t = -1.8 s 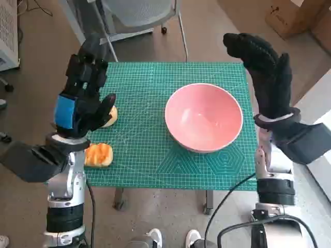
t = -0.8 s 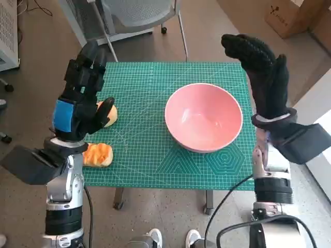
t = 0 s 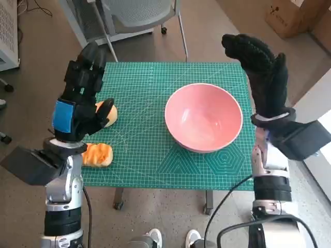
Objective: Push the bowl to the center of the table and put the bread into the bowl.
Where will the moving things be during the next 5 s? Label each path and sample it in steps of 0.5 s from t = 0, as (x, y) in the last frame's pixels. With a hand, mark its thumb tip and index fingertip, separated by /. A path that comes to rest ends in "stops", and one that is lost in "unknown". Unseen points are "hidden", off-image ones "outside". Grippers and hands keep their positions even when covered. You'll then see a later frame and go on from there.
pink bowl: (204, 118) (204, 118) (204, 118) (204, 118) (204, 118) (194, 118) (183, 120) (174, 125) (169, 127) stops
left robot hand: (111, 99)/(94, 43) (110, 100)/(92, 43) (108, 101)/(90, 44) (104, 103)/(87, 47) (100, 107)/(81, 50) (95, 109)/(74, 54) (91, 110)/(70, 56) (90, 110)/(68, 58) (88, 111)/(67, 58) (86, 113)/(64, 61) (85, 127)/(66, 75)
right robot hand: (282, 54)/(224, 38) (284, 56)/(236, 45) (284, 60)/(245, 54) (271, 69)/(238, 69) (262, 75)/(232, 78) (248, 79)/(221, 84) (232, 78)/(206, 84) (220, 75)/(193, 81) (215, 69)/(187, 75) (237, 58)/(200, 56) (267, 49)/(216, 37)

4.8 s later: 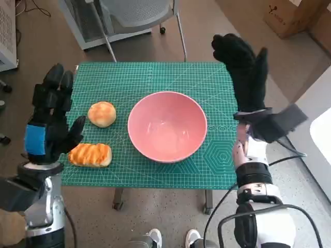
long striped bread: (91, 155) (91, 155) (91, 155) (91, 155) (91, 155) (91, 155) (91, 155) (91, 155) (92, 154) (93, 151) (95, 145)
left robot hand: (83, 117)/(59, 65) (87, 143)/(76, 90) (91, 169)/(93, 115) (94, 177)/(99, 124) (97, 172)/(98, 121) (101, 167)/(99, 120) (102, 168)/(102, 124) (101, 169)/(103, 130) (98, 167)/(104, 136) (98, 164)/(106, 137) (100, 159)/(109, 131)
right robot hand: (265, 49)/(215, 38) (269, 49)/(217, 37) (274, 49)/(219, 36) (276, 49)/(220, 36) (277, 49)/(220, 36) (278, 49)/(220, 36) (280, 48)/(221, 35) (280, 48)/(222, 35) (282, 48)/(223, 34) stops

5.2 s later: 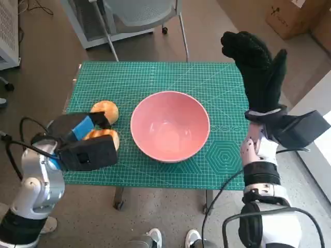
long striped bread: (96, 142) (122, 125) (149, 108) (164, 103) (170, 108) (171, 118) (172, 126) stops
left robot hand: (101, 157)/(110, 128) (126, 141)/(138, 111) (151, 125)/(167, 95) (164, 120)/(182, 92) (170, 124)/(189, 97) (171, 130)/(193, 91) (158, 120)/(180, 69) (119, 105)/(132, 45) (97, 110)/(100, 53) (100, 120)/(103, 73) (102, 124)/(107, 83)
right robot hand: (284, 50)/(224, 35) (288, 51)/(228, 36) (292, 53)/(232, 36) (298, 56)/(238, 37) (304, 61)/(244, 38) (303, 61)/(243, 38) (300, 61)/(241, 39) (300, 61)/(241, 40) (300, 61)/(240, 41) stops

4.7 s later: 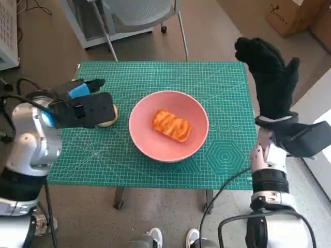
round bread bun: (103, 114) (103, 114) (103, 114) (103, 114) (104, 115) (107, 109) (111, 101) (114, 93) (132, 87) (158, 95) (170, 110)
left robot hand: (102, 125)/(104, 82) (103, 124)/(108, 83) (104, 123)/(112, 85) (105, 128)/(114, 95) (105, 129)/(114, 101) (107, 122)/(116, 96) (110, 115)/(119, 88) (112, 107)/(122, 80) (127, 101)/(139, 72) (147, 108)/(166, 78) (159, 121)/(179, 95)
right robot hand: (296, 58)/(238, 41) (301, 58)/(241, 40) (306, 58)/(244, 39) (309, 59)/(246, 39) (310, 59)/(247, 39) (309, 59)/(247, 40) (308, 59)/(246, 40) stops

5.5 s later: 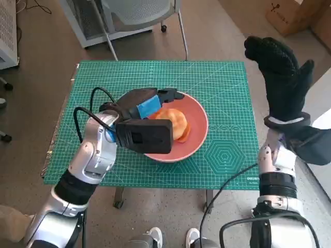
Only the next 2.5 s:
round bread bun: (172, 124) (165, 143) (167, 142) (167, 142) stops
left robot hand: (162, 134)/(184, 96) (162, 132)/(184, 82) (157, 101)/(164, 36) (142, 94)/(140, 30) (127, 88)/(115, 23) (112, 81)/(90, 17)
right robot hand: (311, 61)/(247, 40) (308, 61)/(246, 41) (308, 60)/(246, 39) (303, 55)/(240, 36) (297, 50)/(233, 33) (292, 45)/(227, 30)

